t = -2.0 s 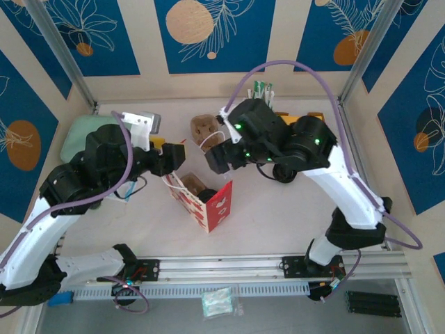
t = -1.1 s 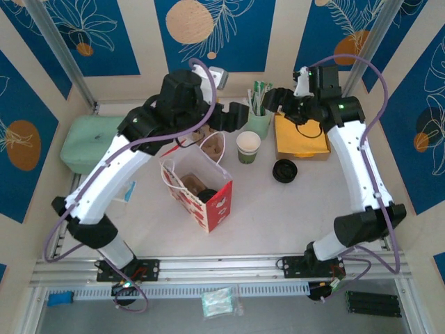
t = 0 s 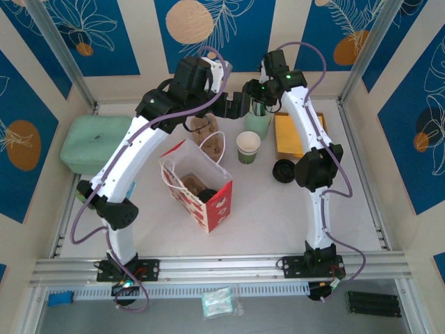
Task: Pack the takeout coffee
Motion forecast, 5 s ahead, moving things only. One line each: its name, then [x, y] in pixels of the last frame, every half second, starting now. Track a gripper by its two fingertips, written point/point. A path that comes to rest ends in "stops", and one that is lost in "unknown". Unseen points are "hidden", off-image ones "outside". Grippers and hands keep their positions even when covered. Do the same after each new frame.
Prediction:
white wrapped straw: [259, 103] [259, 103] [259, 103] [258, 102] [257, 98] [256, 86] [231, 94] [211, 132] [204, 164] [203, 181] [207, 195]
robot's left gripper: [220, 96]/[246, 102] [219, 97]/[245, 103] [219, 98]/[246, 103] [220, 98]/[246, 104] [219, 101]/[245, 106] [209, 106]/[235, 112] [179, 121]/[206, 126] [157, 130]/[184, 134] [156, 138]/[183, 142] [155, 145]/[182, 150] [155, 144]/[181, 148]
robot's right gripper: [247, 96]/[259, 99] [252, 98]/[263, 99] [255, 99]/[260, 100] [259, 97]/[260, 97] [265, 82]/[265, 82] [264, 64]/[264, 64] [248, 71]/[248, 71] [219, 117]/[219, 117] [215, 149]/[215, 148] [203, 164]/[203, 164] [194, 173]/[194, 173]

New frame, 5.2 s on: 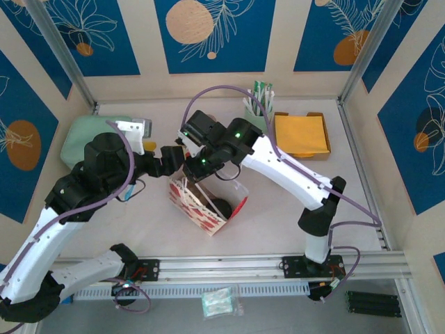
robot's left gripper: [156, 144]/[182, 147] [157, 142]/[183, 145] [157, 136]/[182, 139] [165, 135]/[190, 137] [187, 130]/[212, 134] [222, 118]/[248, 126] [232, 118]/[258, 127] stops
robot's right gripper: [190, 175]/[192, 174] [184, 170]/[195, 165] [181, 168]/[194, 161] [210, 148]/[225, 142] [246, 140]/[261, 141] [295, 131]/[305, 143] [307, 140]/[312, 154] [304, 147]/[307, 159] [301, 150]/[304, 161] [300, 149]/[301, 155] [302, 144]/[302, 144]

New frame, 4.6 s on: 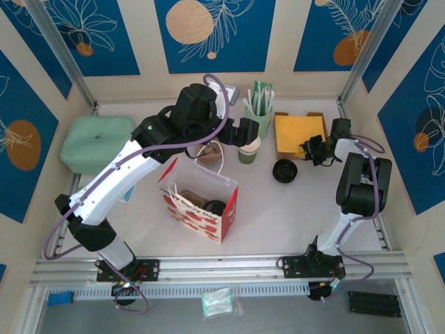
yellow napkin: [300, 134] [300, 131] [299, 128] [299, 125] [278, 120] [256, 122] [238, 135] [217, 145] [198, 154] [191, 160] [188, 165]
robot's left gripper: [230, 119]/[256, 127] [229, 118]/[256, 127] [225, 117]/[252, 127] [211, 115]/[239, 124] [195, 116]/[224, 122] [164, 110]/[193, 112] [152, 115]/[179, 114] [142, 114]/[169, 112] [140, 118]/[167, 116] stops
robot's right gripper: [300, 150]/[301, 153] [304, 139]/[304, 139] [309, 118]/[309, 118] [302, 113]/[302, 113] [281, 103]/[281, 103] [257, 111]/[257, 111] [230, 133]/[230, 133] [217, 136]/[217, 136] [194, 145]/[194, 145] [191, 153]/[191, 153] [189, 157]/[189, 157]

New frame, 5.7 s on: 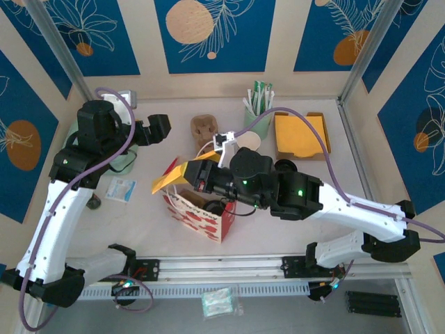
yellow napkin: [184, 173] [181, 178] [182, 180] [189, 179] [194, 178] [195, 186] [199, 193] stops
robot's left gripper: [139, 121]/[166, 118] [139, 122]/[165, 119] [139, 122]/[165, 119] [139, 123]/[165, 120] [140, 123]/[165, 119] [141, 123]/[166, 120] [141, 123]/[167, 120] [143, 128]/[168, 124] [144, 136]/[169, 132] [130, 143]/[156, 138] [113, 155]/[140, 149]
robot's right gripper: [183, 167]/[184, 167] [181, 172]/[182, 172] [181, 174]/[181, 174] [193, 171]/[194, 171] [197, 169]/[197, 169] [200, 170]/[202, 171] [192, 172]/[200, 177] [185, 169]/[198, 175] [202, 150]/[222, 157] [261, 131]/[286, 138] [295, 138]/[320, 147]

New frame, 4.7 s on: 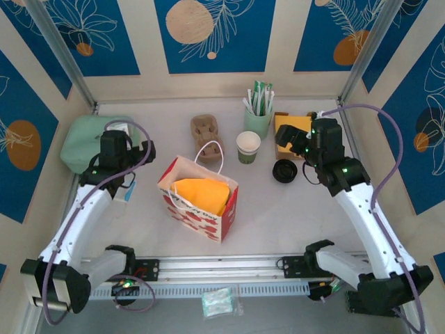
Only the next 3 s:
robot's left gripper: [121, 151]/[147, 145] [113, 154]/[140, 151] [124, 169]/[149, 168] [132, 161]/[156, 163] [135, 155]/[158, 158] stops
robot's right gripper: [284, 131]/[309, 140] [293, 139]/[318, 145] [284, 150]/[309, 151] [278, 161]/[301, 158] [284, 154]/[306, 153] stops

